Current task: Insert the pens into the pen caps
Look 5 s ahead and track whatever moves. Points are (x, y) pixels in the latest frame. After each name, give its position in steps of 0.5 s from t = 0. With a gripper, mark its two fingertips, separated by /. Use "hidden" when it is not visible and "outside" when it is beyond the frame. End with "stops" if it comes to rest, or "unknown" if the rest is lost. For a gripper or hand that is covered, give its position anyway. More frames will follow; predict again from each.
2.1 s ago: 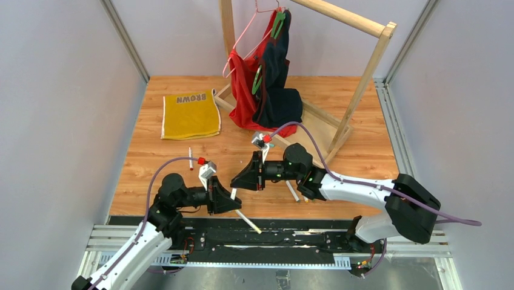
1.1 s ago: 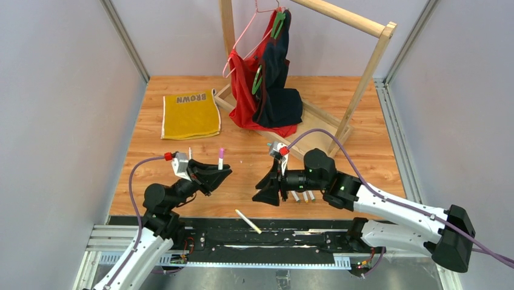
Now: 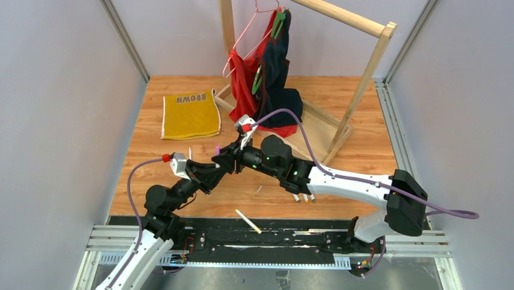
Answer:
white pen for the pink cap: (218, 159) (230, 163) (253, 177) (284, 202) (292, 199) stops
pink pen cap: (218, 151) (228, 152) (237, 154) hidden hidden hidden hidden hidden (280, 187) stops
white pen with red end: (190, 158) (190, 158) (190, 158) (190, 158) (190, 158) (203, 160) (216, 163) (229, 166) (242, 168) (250, 174) (256, 180)
robot's left gripper: (227, 164)/(228, 166) (225, 163)/(229, 167) (208, 159)/(222, 161) (195, 164)/(211, 160) (177, 167)/(192, 159) (182, 167)/(192, 162) (186, 162)/(192, 160) (189, 161)/(190, 160) (230, 165)/(230, 165) (253, 184)/(253, 184) (255, 185)/(255, 185)
robot's right gripper: (212, 158)/(217, 152) (212, 157)/(215, 155) (258, 172)/(261, 170) (277, 197)/(279, 195) (281, 194)/(287, 188) (280, 189)/(286, 183) (279, 188)/(286, 182) (280, 185)/(288, 178) (277, 181)/(284, 174) (265, 178)/(270, 172) (261, 178)/(264, 175)

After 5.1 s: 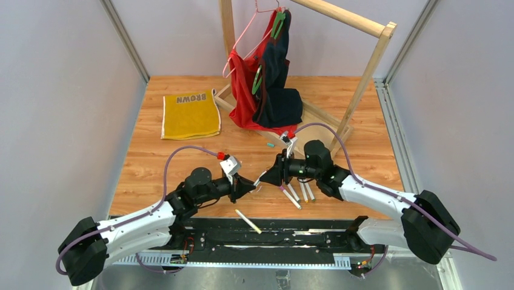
white pen with red end: (257, 181) (253, 177) (249, 174) (239, 166) (237, 167) (247, 166) (264, 162) (266, 162) (278, 164) (290, 168) (292, 172)
robot's left gripper: (255, 185)/(255, 185) (255, 184)/(258, 190) (251, 180)/(252, 181) (234, 170)/(235, 171) (234, 171)/(236, 172) (251, 174)/(253, 175) (270, 170)/(271, 171) (272, 170)/(273, 171) (264, 161)/(275, 167) (252, 147)/(262, 151) (261, 139)/(270, 144)
robot's right gripper: (260, 178)/(263, 175) (257, 179)/(258, 179) (262, 172)/(267, 165) (291, 151)/(295, 146) (288, 150)/(291, 146) (285, 156)/(292, 150) (271, 160)/(276, 155) (263, 163)/(266, 160) (274, 161)/(275, 160) (290, 171)/(291, 170) (290, 171)/(291, 170)

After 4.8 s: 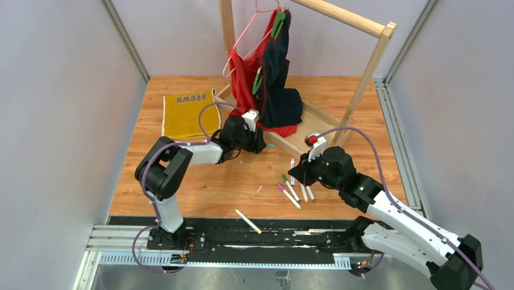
white pen with red end: (292, 171) (292, 172) (292, 172) (292, 172) (292, 173) (293, 174) (293, 174) (292, 194) (293, 220) (297, 240) (296, 245)
teal pen cap: (271, 145) hidden hidden hidden hidden hidden hidden (258, 155) (269, 209) (271, 228) (273, 233)
robot's left gripper: (256, 140)/(266, 145) (264, 140)/(272, 145) (268, 141)/(276, 147) (269, 146)/(276, 152) (267, 149)/(275, 154) (270, 146)/(277, 151) (271, 151)/(271, 151) (257, 156)/(258, 156) (268, 209)/(268, 209) (270, 227)/(270, 227) (271, 235)/(271, 235)
robot's right gripper: (290, 171)/(291, 170) (290, 171)/(291, 171) (290, 172)/(291, 171) (290, 172)/(291, 171) (290, 173)/(291, 172) (291, 173)/(292, 172) (291, 174)/(292, 173) (289, 194)/(290, 193) (291, 221)/(291, 220) (296, 246)/(296, 246) (295, 253)/(295, 252)

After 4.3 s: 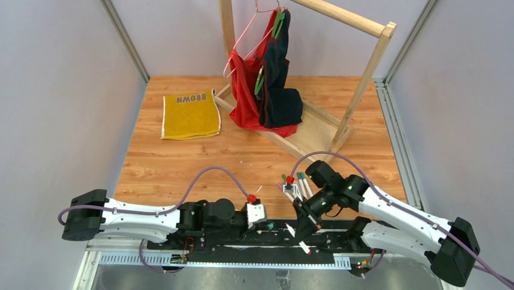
white pen with red end: (298, 239) (296, 244) (295, 249) (293, 254) (293, 255) (293, 257) (292, 256) (291, 251) (288, 245) (283, 235) (279, 221)
teal pen cap: (271, 226) (272, 231) (274, 237) (275, 243) (276, 245) (277, 246) (277, 246) (277, 240) (272, 231) (268, 220) (266, 206)
robot's left gripper: (269, 224)/(269, 225) (271, 233)/(271, 233) (275, 238)/(275, 239) (275, 242)/(275, 242) (276, 247)/(276, 248) (276, 248)/(276, 248) (277, 246)/(276, 246) (277, 242)/(277, 242) (276, 232)/(276, 234) (282, 224)/(282, 235) (266, 195)/(271, 210)
robot's right gripper: (295, 240)/(296, 240) (296, 252)/(296, 251) (291, 254)/(291, 253) (291, 256)/(291, 255) (290, 259)/(290, 259) (288, 260)/(288, 260) (288, 258)/(288, 258) (287, 254)/(287, 253) (284, 245)/(284, 245) (278, 238)/(278, 237) (275, 219)/(276, 218)

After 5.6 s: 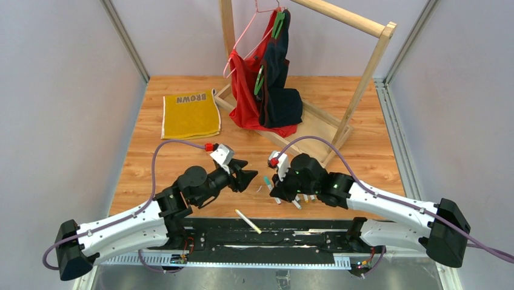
white pen with red end: (273, 192) (271, 192) (270, 193) (270, 194) (269, 194) (268, 194) (266, 194) stops
robot's left gripper: (248, 162)/(258, 170) (261, 171)/(268, 177) (266, 176)/(270, 179) (266, 177)/(270, 180) (266, 179)/(268, 182) (265, 182)/(266, 183) (261, 181)/(263, 182) stops

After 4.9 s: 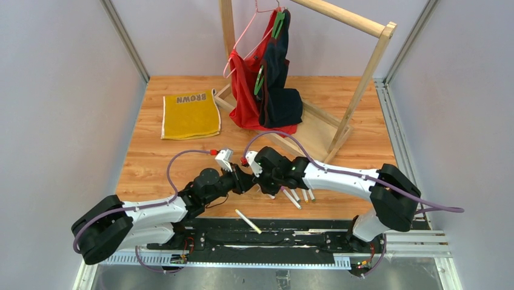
white pen with red end: (263, 190) (269, 194) (271, 196) hidden (274, 198) (266, 187) (264, 187) (260, 201) stops
teal pen cap: hidden hidden hidden hidden hidden hidden (261, 175) (257, 187) hidden hidden hidden
robot's left gripper: (258, 181)/(260, 181) (265, 186)/(266, 186) (267, 190)/(268, 191) (270, 189)/(272, 189) (270, 192)/(271, 193) (251, 175)/(265, 186) (245, 173)/(256, 186) (255, 178)/(260, 189) (261, 183)/(264, 189) (263, 190)/(263, 191) (261, 189)/(262, 191)
robot's right gripper: (263, 188)/(264, 187) (268, 192)/(269, 191) (272, 195)/(272, 194) (274, 193)/(275, 192) (272, 199)/(273, 198) (263, 184)/(264, 183) (261, 188)/(261, 187) (257, 202)/(257, 200) stops

